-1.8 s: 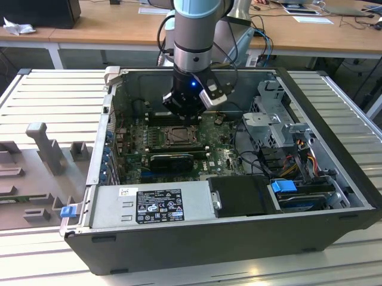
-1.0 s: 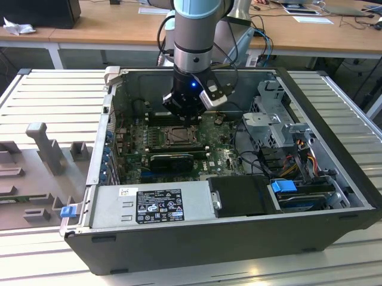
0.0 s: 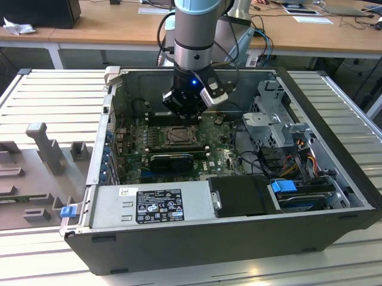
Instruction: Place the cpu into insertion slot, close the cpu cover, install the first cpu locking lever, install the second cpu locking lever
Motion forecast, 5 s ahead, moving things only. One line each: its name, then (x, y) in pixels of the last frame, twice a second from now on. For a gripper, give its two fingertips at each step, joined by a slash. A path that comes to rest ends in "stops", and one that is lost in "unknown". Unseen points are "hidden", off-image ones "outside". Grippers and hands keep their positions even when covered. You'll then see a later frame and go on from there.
gripper: (187, 125)/(187, 125) (187, 127)/(187, 127) (188, 128)/(188, 128) (188, 130)/(188, 130) (189, 134)/(188, 134) (189, 135)/(189, 135) (189, 138)/(189, 138) (186, 140)/(186, 140) (180, 142)/(180, 142) stops

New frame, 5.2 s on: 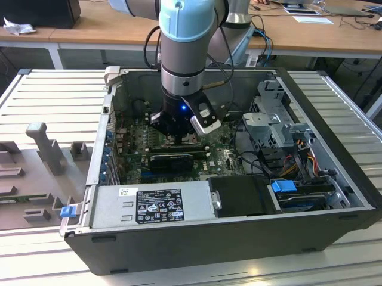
gripper: (179, 144)/(178, 144) (179, 144)/(178, 144) (178, 144)/(178, 144) (178, 144)/(178, 144) (178, 144)/(177, 144) (177, 144)/(176, 144) (175, 144)/(174, 144) (169, 144)/(169, 145) (166, 145)/(166, 145) stops

